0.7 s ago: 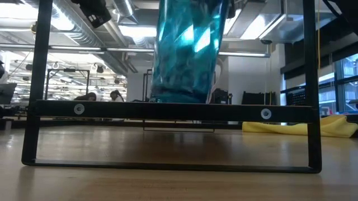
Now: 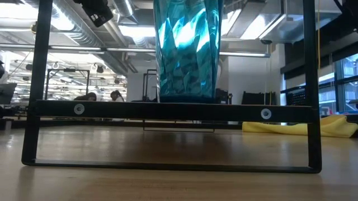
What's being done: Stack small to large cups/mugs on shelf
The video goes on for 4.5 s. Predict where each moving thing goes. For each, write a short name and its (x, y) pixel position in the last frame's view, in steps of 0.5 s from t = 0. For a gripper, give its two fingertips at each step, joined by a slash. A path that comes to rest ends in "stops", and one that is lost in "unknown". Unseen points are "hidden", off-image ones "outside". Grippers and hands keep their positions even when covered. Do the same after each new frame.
robot's left gripper: (107, 14)/(105, 10) outside outside outside outside (56, 46)/(56, 42) (52, 54)/(52, 51) stops
robot's right gripper: outside outside outside outside outside (284, 19)/(280, 24) (278, 69)/(277, 74) stops

